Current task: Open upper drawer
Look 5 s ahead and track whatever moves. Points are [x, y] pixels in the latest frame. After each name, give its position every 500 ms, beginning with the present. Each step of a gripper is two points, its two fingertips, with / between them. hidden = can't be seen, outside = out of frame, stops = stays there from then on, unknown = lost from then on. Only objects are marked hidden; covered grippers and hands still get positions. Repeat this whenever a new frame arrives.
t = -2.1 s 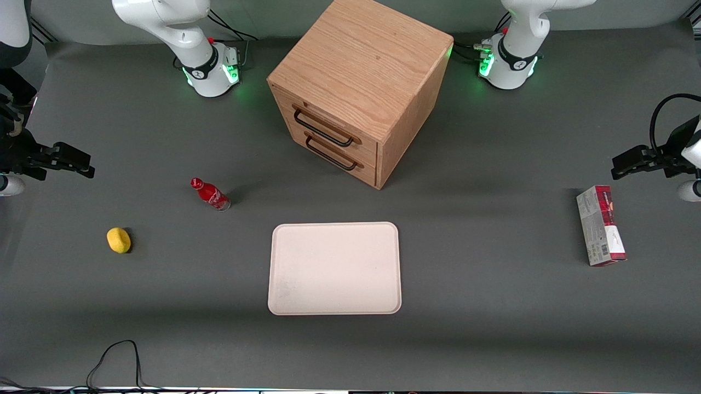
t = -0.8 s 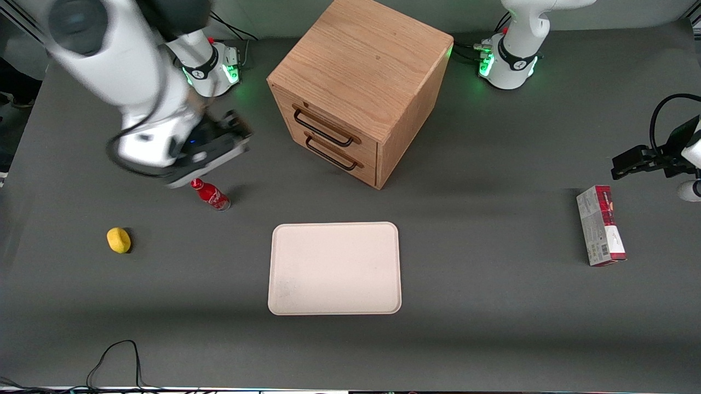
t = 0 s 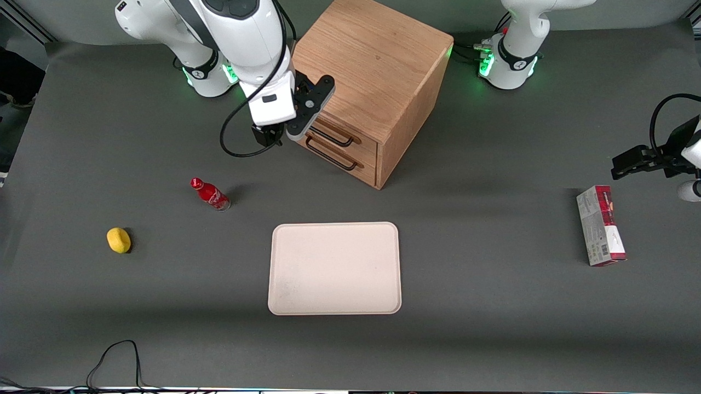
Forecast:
wooden drawer with black handle: [350, 85] [350, 85] [350, 85] [350, 85] [350, 85] [350, 86] [347, 91] [344, 96] [338, 104] [331, 116] [322, 129]
gripper: [279, 141]/[302, 109] [294, 133]/[313, 99] [300, 148]/[319, 117] [304, 152]/[322, 122] [303, 155]/[321, 127] [302, 160]/[321, 132] [301, 161]/[320, 133] [293, 169]/[313, 142] [287, 178]/[308, 151] [277, 192]/[300, 166] [269, 207]/[291, 180]

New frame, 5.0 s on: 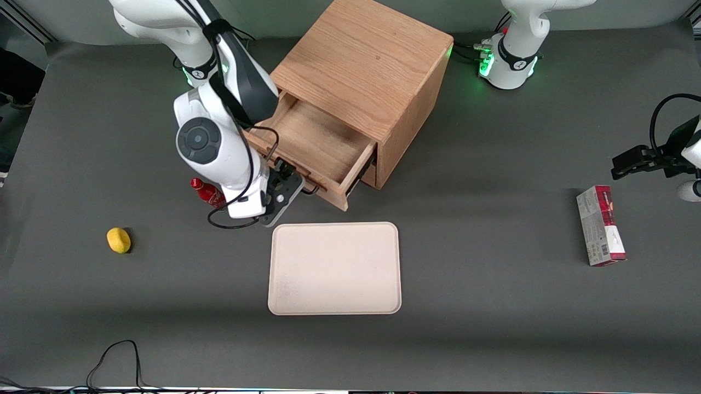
wooden drawer with black handle: [321, 130] [315, 140] [308, 150] [304, 156] stops
gripper: [268, 209]/[290, 181] [259, 220]/[281, 193] [252, 231]/[274, 203] [245, 236]/[268, 209] [241, 237]/[265, 208] [190, 230]/[226, 205] [136, 195]/[178, 189] [87, 182]/[131, 182] [59, 184]/[99, 185] [54, 182]/[96, 183] [58, 179]/[99, 179]

